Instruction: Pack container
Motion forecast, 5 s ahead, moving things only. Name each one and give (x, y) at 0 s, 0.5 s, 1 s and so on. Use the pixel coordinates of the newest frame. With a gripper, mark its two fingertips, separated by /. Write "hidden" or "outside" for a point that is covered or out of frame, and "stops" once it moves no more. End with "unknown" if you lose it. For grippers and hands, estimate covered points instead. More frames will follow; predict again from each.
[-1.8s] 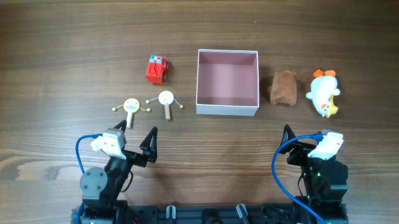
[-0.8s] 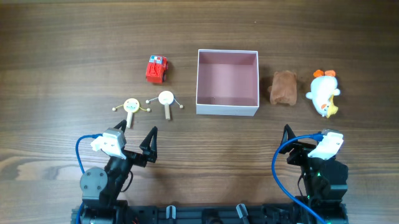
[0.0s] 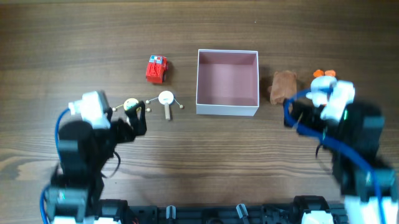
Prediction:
brown plush toy: (284, 88) (284, 88) (283, 87) (265, 70) (228, 69) (212, 76) stops
white plush duck: (324, 93) (324, 93) (324, 93) hidden (324, 93) (324, 93) (323, 94) (322, 95) (282, 68) (236, 78) (244, 54)
robot's left gripper: (112, 109)/(142, 104) (99, 97)/(128, 84) stops
robot's right gripper: (286, 101)/(318, 106) (275, 71)/(305, 74) (269, 88)/(293, 91) (277, 62)/(284, 63) (209, 71)/(216, 71) (203, 63)/(228, 62) (313, 63)/(342, 77) (312, 92)/(324, 99) (256, 57)/(265, 58) (225, 81)/(239, 81) (235, 45)/(257, 42)

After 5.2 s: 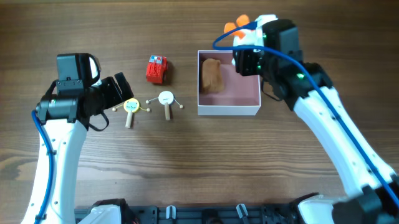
white plush duck: (247, 42) (237, 77) stops
red toy fire truck: (156, 69) (156, 69) (156, 69) (156, 69) (156, 69) (156, 69) (156, 68) (180, 50) (251, 78) (250, 95) (241, 101)
robot's left gripper: (99, 99)/(128, 86) (99, 99)/(128, 86) (99, 99)/(128, 86) (98, 94)/(128, 82) (107, 78)/(139, 71) (140, 66)/(168, 69) (148, 73)/(165, 76) (156, 64)/(172, 69) (244, 73)/(251, 90) (241, 82)/(250, 106) (227, 59)/(244, 88)
robot's right gripper: (234, 53)/(253, 52) (219, 80)/(246, 78) (233, 52)/(256, 50) (270, 64)/(294, 69) (330, 65)/(353, 88) stops

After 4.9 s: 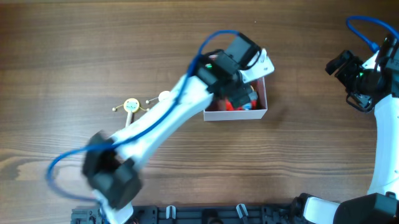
white rattle drum: (166, 103) (166, 103) (165, 103) (163, 105) hidden hidden (223, 96) (223, 96) (223, 96) (223, 96) hidden
yellow rattle drum: (131, 110) (131, 110) (131, 110) (131, 110) (131, 110) (131, 110) (131, 110) (131, 110) (131, 110) (150, 79) (221, 79)
robot's left gripper: (236, 64)/(250, 94) (150, 91)/(172, 94) (161, 116)/(172, 115) (166, 106)/(167, 106) (232, 89)/(232, 90) (206, 82)/(226, 107) (123, 112)/(152, 112) (120, 118)/(141, 116) (126, 121)/(137, 122) (133, 112)/(134, 112) (237, 82)/(238, 83)

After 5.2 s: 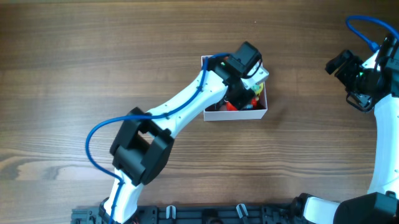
robot's left gripper: (244, 97)/(246, 99) (192, 52)/(223, 69) (138, 68)/(171, 71) (138, 68)/(171, 71) (138, 68)/(171, 71) (138, 67)/(171, 70) (138, 67)/(171, 70) (138, 67)/(171, 70) (138, 67)/(171, 71) (138, 67)/(171, 70) (129, 48)/(166, 57)
robot's right gripper: (329, 64)/(352, 87) (329, 64)/(352, 87) (329, 64)/(352, 87) (329, 64)/(352, 87) (329, 58)/(356, 80) (316, 89)/(357, 91) (291, 121)/(328, 117) (281, 129)/(315, 123) (277, 131)/(309, 126) stops

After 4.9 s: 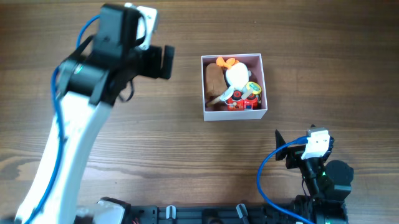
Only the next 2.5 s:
robot's left gripper: (134, 46)/(171, 56) (101, 104)/(137, 109) (116, 138)/(148, 145) (126, 137)/(155, 146) stops

